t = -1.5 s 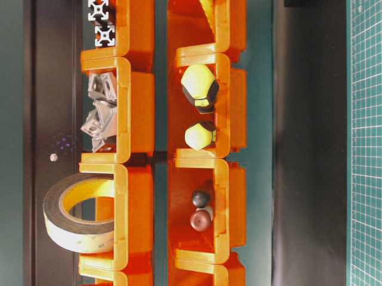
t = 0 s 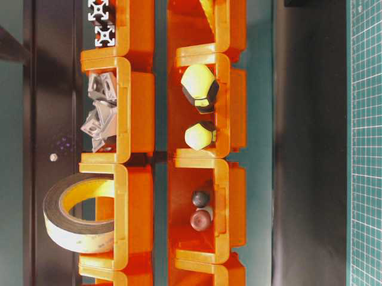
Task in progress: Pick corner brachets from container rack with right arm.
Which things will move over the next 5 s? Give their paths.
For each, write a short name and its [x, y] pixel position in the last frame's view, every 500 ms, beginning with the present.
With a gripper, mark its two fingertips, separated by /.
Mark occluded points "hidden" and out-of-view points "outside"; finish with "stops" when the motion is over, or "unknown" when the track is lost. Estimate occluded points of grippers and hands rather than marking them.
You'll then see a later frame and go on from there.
silver corner bracket: [93, 127] [93, 127] [93, 127] [93, 127] [75, 132] [14, 124] [7, 119] [2, 42] hidden [305, 109] [358, 154]
silver corner bracket: [95, 118] [95, 118] [96, 118] [97, 116] [84, 119] [22, 110] [12, 104] [3, 19] hidden [331, 75] [376, 132]
black robot gripper: [30, 58]/[27, 56] [66, 106]/[64, 104] [90, 117]/[87, 114] [103, 121]/[99, 115] [92, 128]/[88, 120] [29, 118]/[25, 111] [17, 112]/[15, 106] [11, 33]/[6, 18] outside [312, 122]/[372, 55] [358, 160]/[381, 109]

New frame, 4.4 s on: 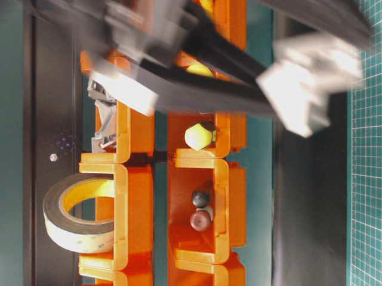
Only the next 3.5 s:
silver corner bracket: [294, 98] [356, 153] [362, 155] hidden hidden hidden hidden hidden
silver corner bracket: [321, 63] [375, 130] [377, 138] hidden hidden hidden hidden hidden
black robot gripper: [301, 113]/[370, 43] [356, 159]/[381, 106] [363, 161]/[381, 115] outside outside outside outside outside

